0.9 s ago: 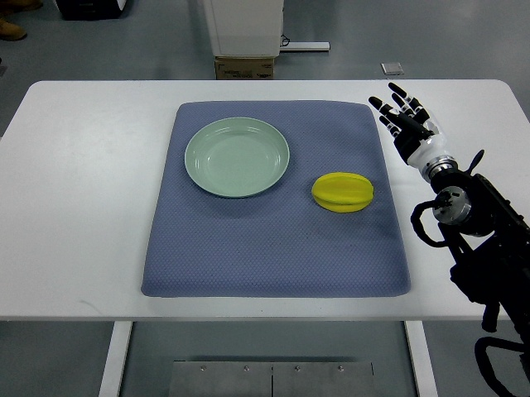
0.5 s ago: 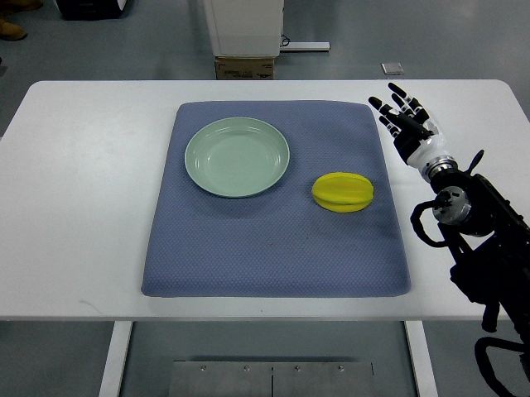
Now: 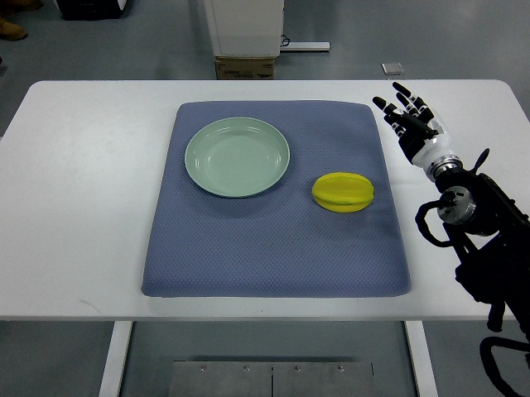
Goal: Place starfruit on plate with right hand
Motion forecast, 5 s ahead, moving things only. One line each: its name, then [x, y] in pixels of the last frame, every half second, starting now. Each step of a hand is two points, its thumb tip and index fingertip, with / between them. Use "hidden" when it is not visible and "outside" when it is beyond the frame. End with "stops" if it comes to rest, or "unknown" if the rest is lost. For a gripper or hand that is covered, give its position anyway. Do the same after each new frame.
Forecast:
yellow starfruit: [343, 192] [343, 192] [343, 192] [343, 192] [343, 192] [343, 192] [343, 192] [344, 186] [344, 165] [325, 143] [267, 131]
right robot hand: [374, 99]/[394, 84] [379, 95]/[398, 79] [385, 87]/[404, 69] [380, 100]/[393, 78] [357, 141]/[358, 110] [335, 183]/[323, 143] [326, 210]/[308, 167] [334, 207]/[319, 169] [332, 179]/[321, 147] [313, 152]/[304, 123] [254, 142]/[245, 113]

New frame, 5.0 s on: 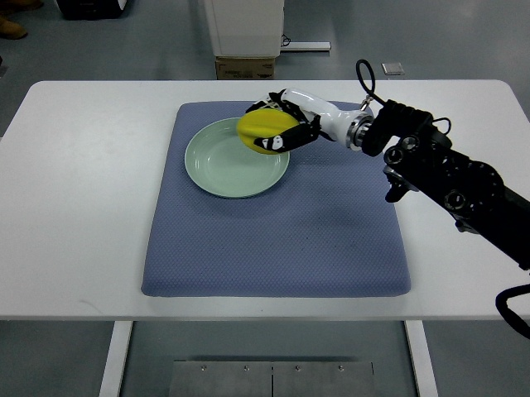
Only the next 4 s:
yellow starfruit: [267, 131] [256, 133] [251, 150] [248, 167] stops
right robot hand: [255, 141]/[246, 112] [243, 144]/[234, 115] [238, 163]/[228, 134] [237, 180]/[224, 152] [242, 188]/[225, 150] [241, 150]/[233, 106] [281, 120]/[286, 83] [349, 96]/[368, 74] [373, 91]/[398, 70]

